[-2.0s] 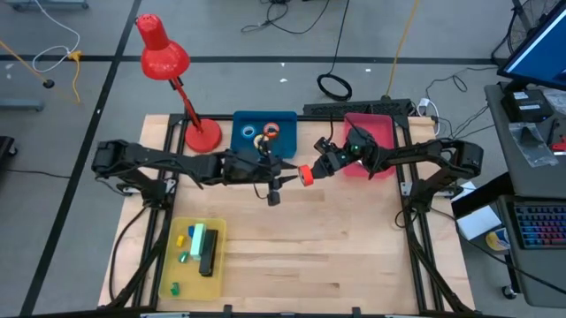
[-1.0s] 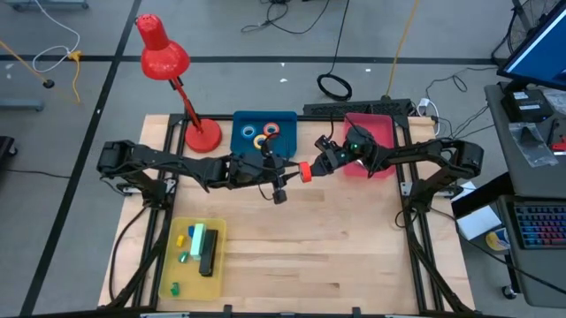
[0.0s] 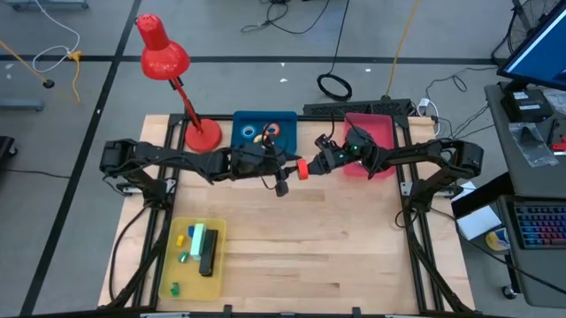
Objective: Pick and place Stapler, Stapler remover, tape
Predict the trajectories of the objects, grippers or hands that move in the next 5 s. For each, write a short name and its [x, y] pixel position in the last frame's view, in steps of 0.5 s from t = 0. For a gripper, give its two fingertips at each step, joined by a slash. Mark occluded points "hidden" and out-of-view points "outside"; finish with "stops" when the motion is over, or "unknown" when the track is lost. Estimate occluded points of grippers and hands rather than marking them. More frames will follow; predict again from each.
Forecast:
red tape roll: [302, 169] [289, 152] [279, 137] [282, 133] [283, 139] [284, 138] stops
robot's left gripper: [303, 156]/[304, 163] [293, 156]/[293, 157] [274, 130]/[275, 131] [278, 129]/[279, 130] [278, 135]/[279, 136] [279, 135]/[280, 136] [280, 135]/[282, 137] [279, 134]/[283, 138] [261, 134]/[269, 142] [244, 144]/[250, 155] [223, 154]/[227, 165]
robot's right gripper: [298, 172]/[298, 172] [298, 171]/[297, 172] [297, 167]/[296, 168] [303, 157]/[299, 155] [329, 149]/[324, 144] [342, 147]/[343, 142] [348, 145]/[349, 140] [348, 146]/[349, 140] [348, 146]/[349, 140] [348, 148]/[349, 142] [349, 160]/[351, 154]

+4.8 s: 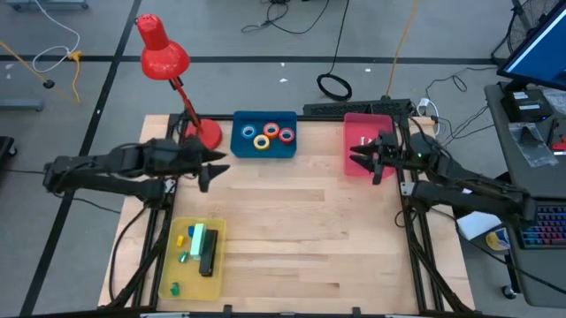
robot's left gripper: [229, 154]/[232, 165] [218, 157]/[222, 168] [207, 159]/[210, 170] [210, 167]/[213, 176] [211, 165]/[212, 177] [221, 174]/[221, 186] stops
robot's right gripper: [349, 155]/[350, 149] [354, 164]/[356, 158] [370, 163]/[371, 156] [359, 171]/[360, 166] [364, 172]/[365, 166] [357, 174]/[359, 169] [356, 177]/[358, 171] [355, 186]/[355, 180] stops

